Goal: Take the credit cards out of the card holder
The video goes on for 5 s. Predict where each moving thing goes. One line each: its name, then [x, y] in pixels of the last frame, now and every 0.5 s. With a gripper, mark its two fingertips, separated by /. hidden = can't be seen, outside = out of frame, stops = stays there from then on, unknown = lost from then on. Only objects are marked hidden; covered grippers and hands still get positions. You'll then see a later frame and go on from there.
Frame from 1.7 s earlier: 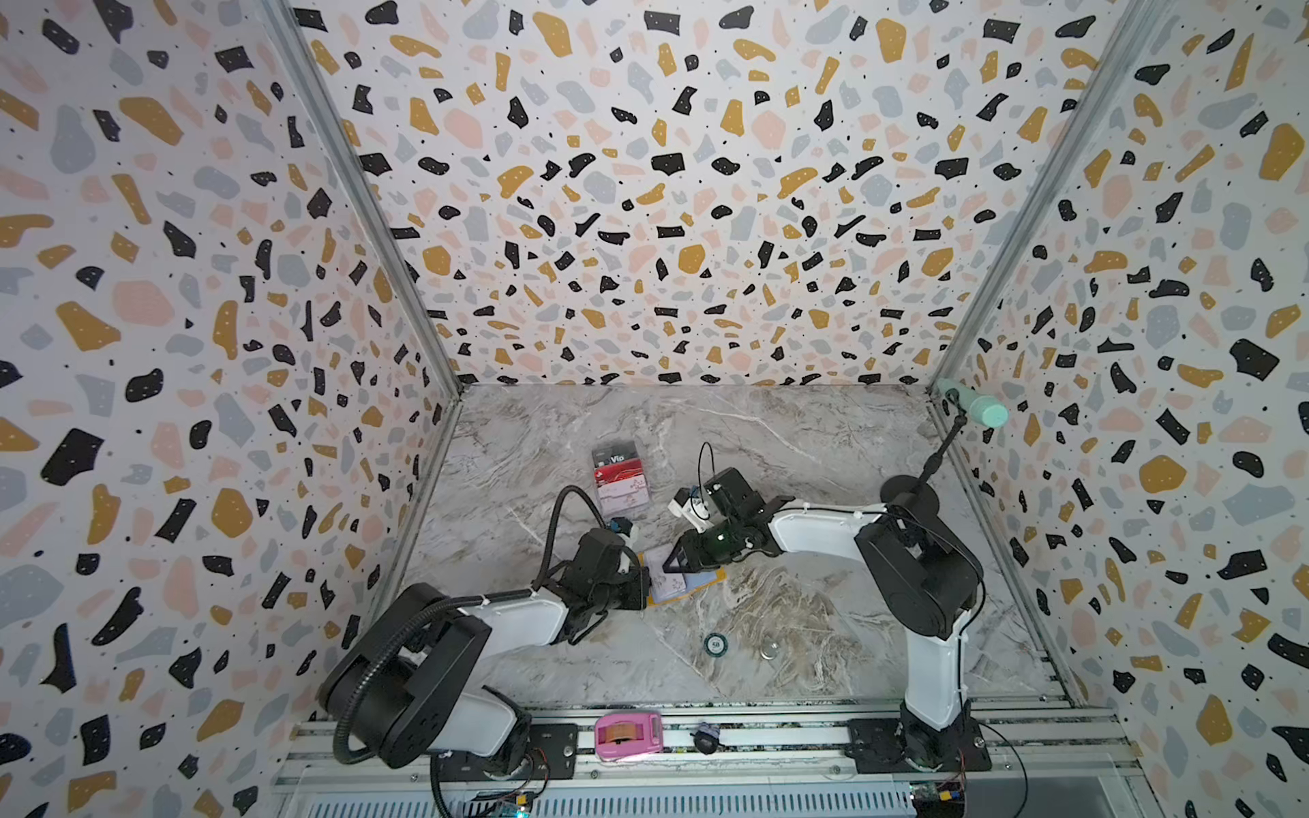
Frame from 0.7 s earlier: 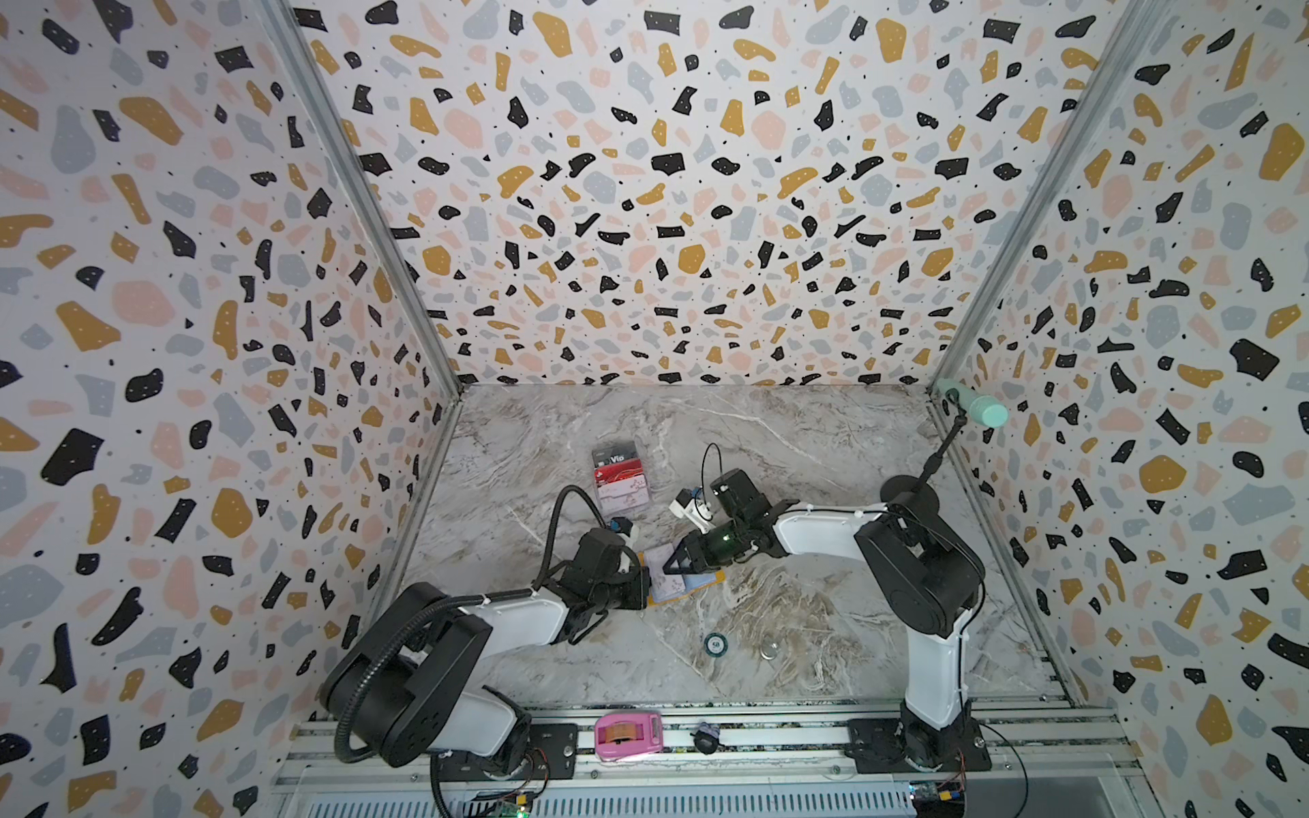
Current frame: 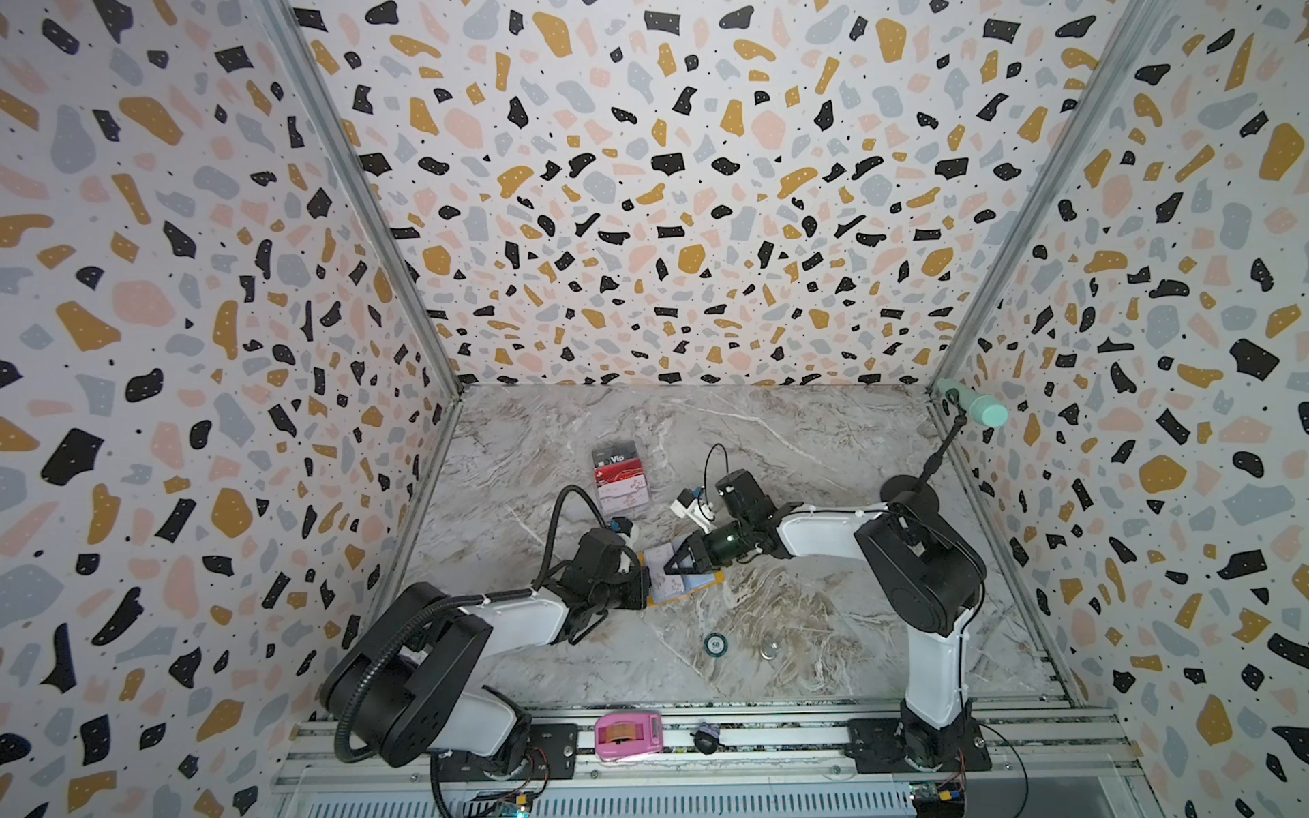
pale pink credit card: [665, 573] [669, 571] [673, 569] [677, 568] [681, 567] [693, 563] [705, 559] [709, 553] [714, 546] [707, 562] [706, 569]
robot's left gripper: [653, 580]/[653, 580] [653, 579]/[653, 579] [654, 578]/[654, 578] [654, 577]/[654, 577] [654, 577]/[654, 577] [654, 577]/[654, 577] [654, 578]/[654, 578] [646, 567]/[656, 567] [655, 538]/[678, 546] [684, 550]/[697, 561] [691, 558]/[696, 564]
robot's right gripper: [665, 569]/[669, 569] [673, 570]/[676, 571] [683, 567]/[685, 568] [690, 567]/[692, 568] [694, 564]/[695, 565] [699, 563]/[699, 563] [718, 556]/[718, 556] [731, 549]/[731, 549] [728, 548]/[728, 548] [720, 564]/[720, 563] [718, 571]/[718, 571]

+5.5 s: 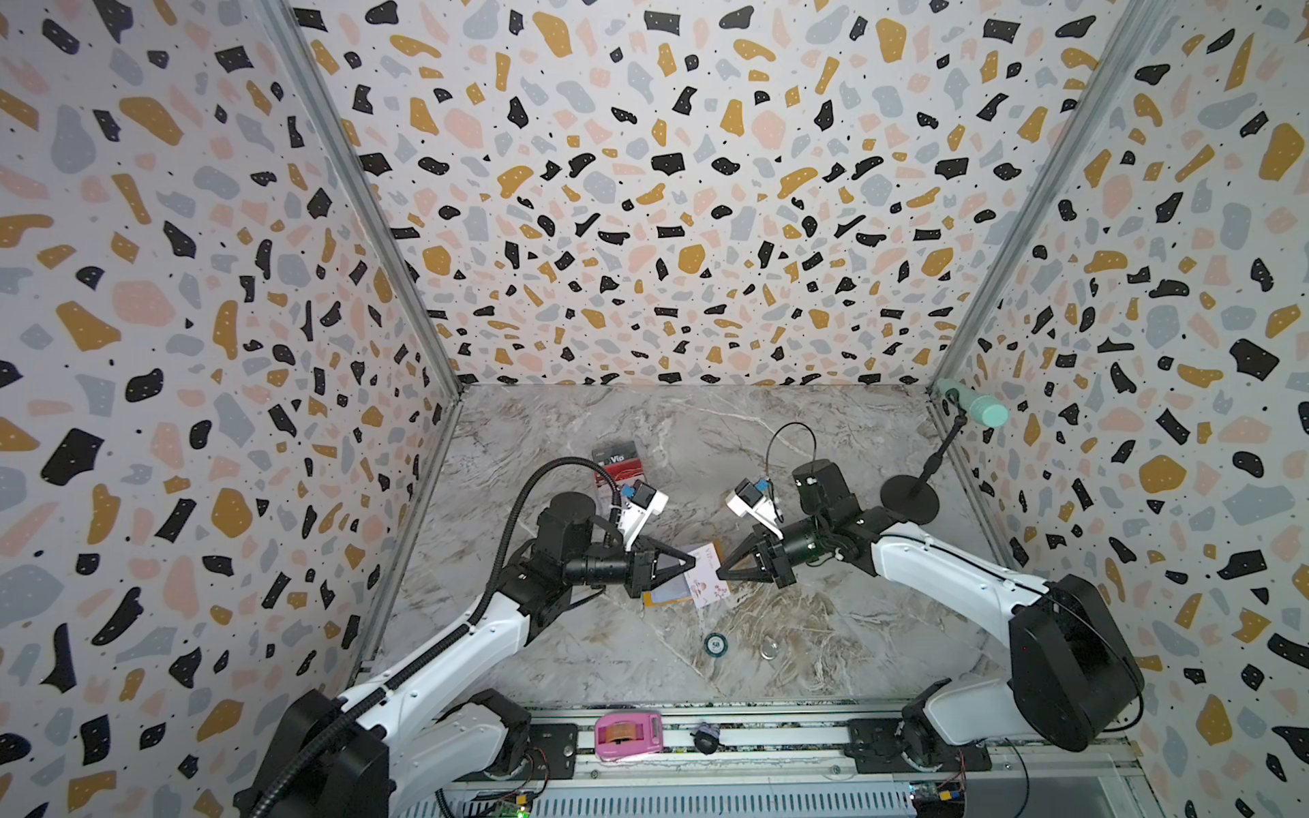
pale pink credit card: [706, 575] [701, 554] [691, 519] [688, 511] [696, 501] [709, 492] [723, 482] [716, 526] [702, 571] [688, 575] [680, 579]
robot's left gripper: [694, 562]/[694, 562] [689, 541]/[689, 541] [670, 514]/[670, 514] [664, 507]/[664, 507] [663, 503]/[663, 503] [662, 502]/[664, 504] [661, 507]/[676, 513] [671, 508]/[691, 526] [674, 528]/[688, 550] [678, 549]/[685, 568] [681, 559]/[686, 573]
robot's right gripper: [717, 575]/[717, 575] [720, 572]/[723, 555] [712, 547]/[716, 534] [704, 531]/[706, 524] [702, 524]/[701, 521] [702, 521]/[702, 521] [738, 502]/[739, 502] [743, 535]/[743, 535] [716, 585]/[716, 584] [705, 578]/[705, 578] [702, 579]/[702, 578]

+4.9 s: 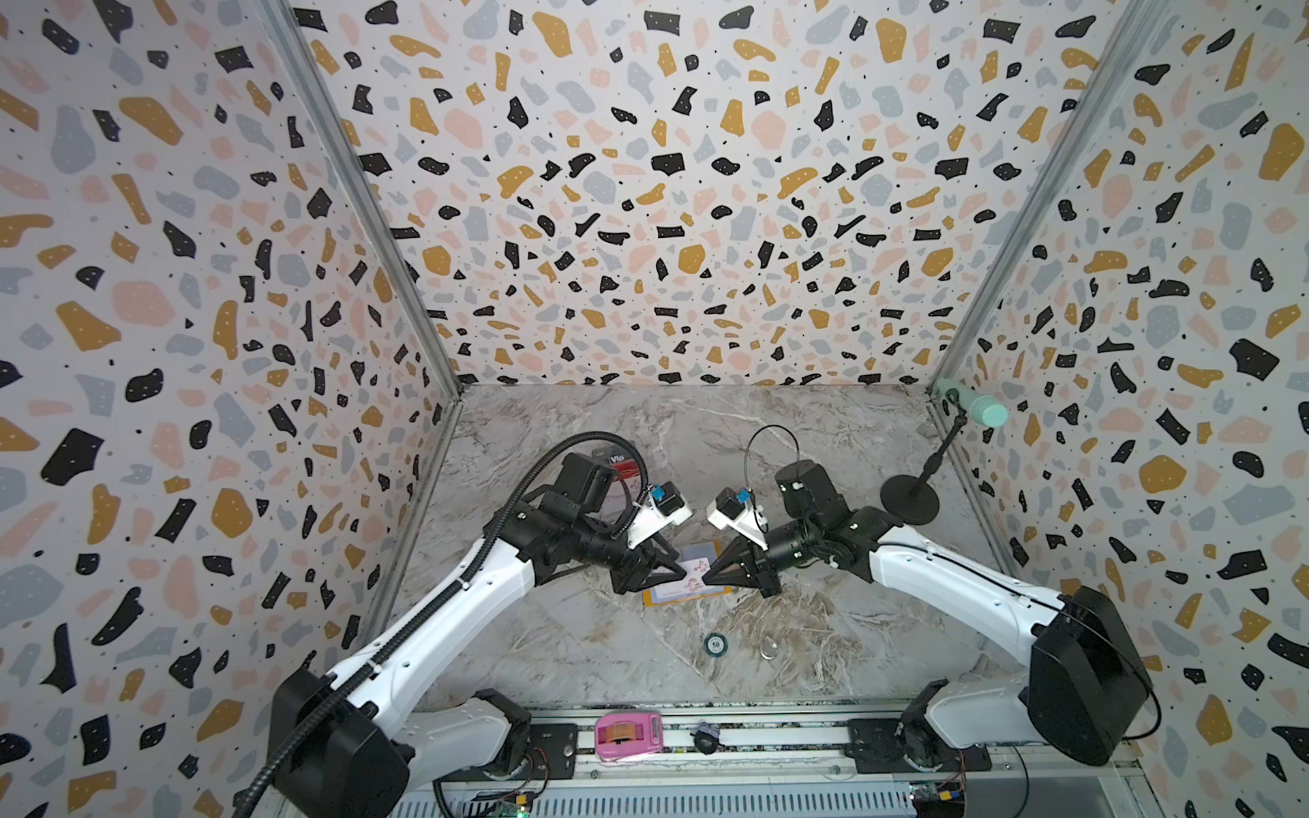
pale pink credit card: [681, 579] [677, 581] [673, 573] [667, 562] hidden [620, 490] stops
robot's left gripper: [680, 557]/[686, 573] [682, 568]/[684, 573] [683, 569]/[683, 569] [666, 541]/[666, 541] [642, 500]/[642, 500] [630, 470]/[630, 470] [628, 471]/[628, 471] [629, 471]/[629, 471] [629, 481]/[629, 481] [628, 489]/[628, 489] [627, 490]/[629, 493]
robot's right gripper: [703, 580]/[703, 579] [701, 579]/[701, 579] [701, 577]/[701, 575] [713, 562]/[722, 534] [726, 541]/[744, 517] stops

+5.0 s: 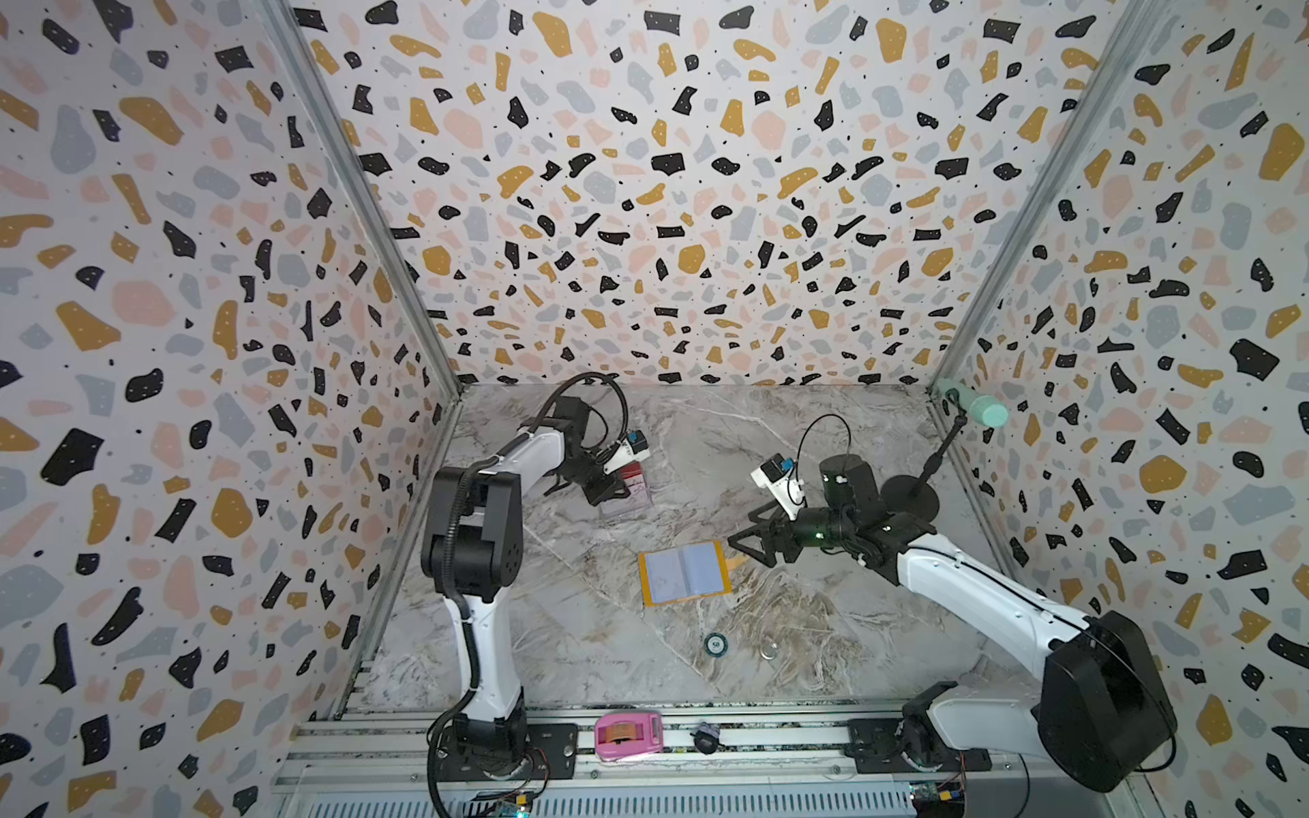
robot's left gripper: [627, 490]/[629, 493] [626, 481]/[629, 486] [616, 458]/[624, 467] [596, 448]/[613, 456] [596, 503]/[615, 508] [632, 547]/[642, 550] [649, 567]/[649, 567] [648, 575]/[648, 575] stops
robot's right gripper: [730, 540]/[749, 518] [731, 539]/[750, 517] [732, 541]/[752, 519] [732, 540]/[755, 519] [714, 563]/[741, 540] [684, 571]/[712, 547] [674, 566]/[704, 545] [662, 574]/[693, 552] [654, 588]/[685, 564] stops

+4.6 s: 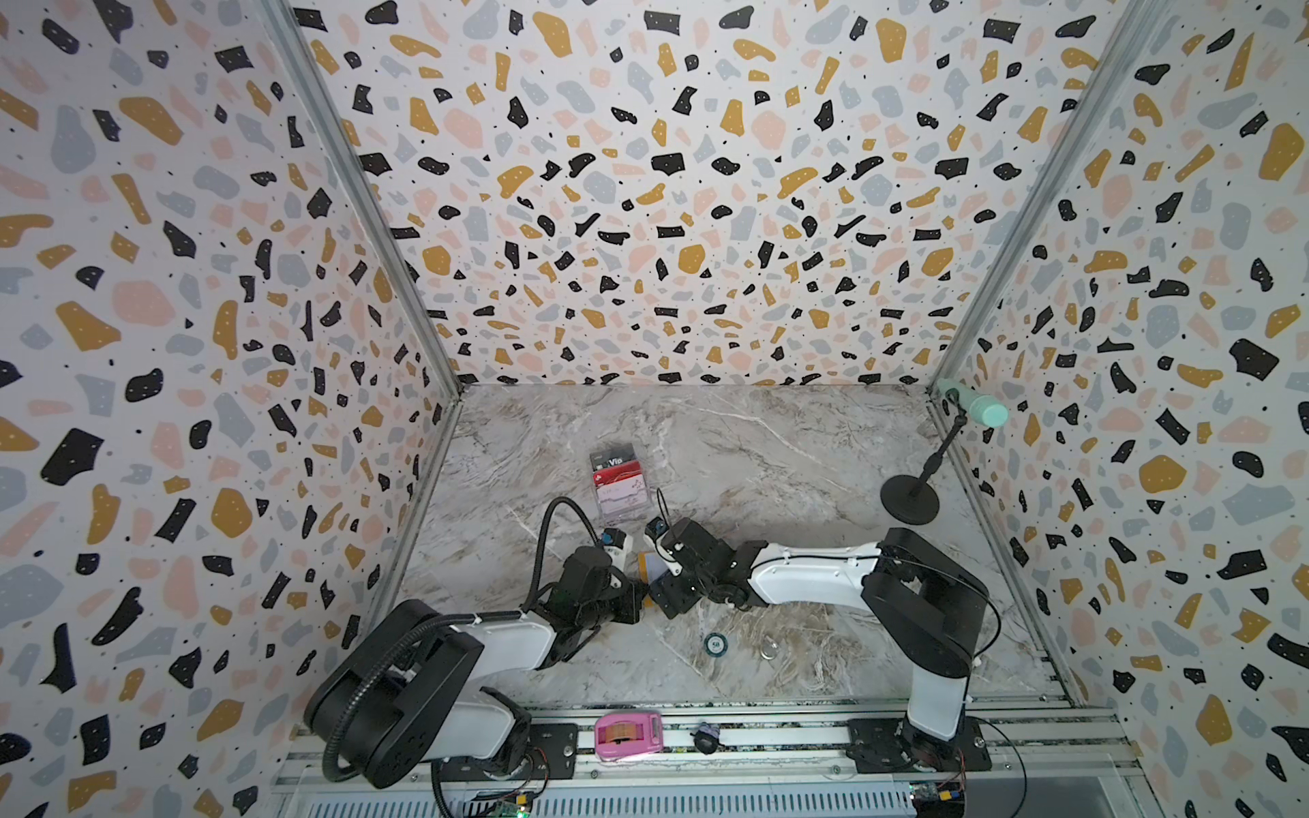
robot's right gripper: [651, 591]/[683, 565] [658, 583]/[684, 564] [654, 586]/[684, 563] [659, 582]/[682, 566] [676, 575]/[700, 561] [694, 571]/[715, 559] [712, 561]/[733, 552] [721, 548]/[741, 538] [697, 561]/[708, 557] [682, 564]/[692, 562] [672, 563]/[681, 561]

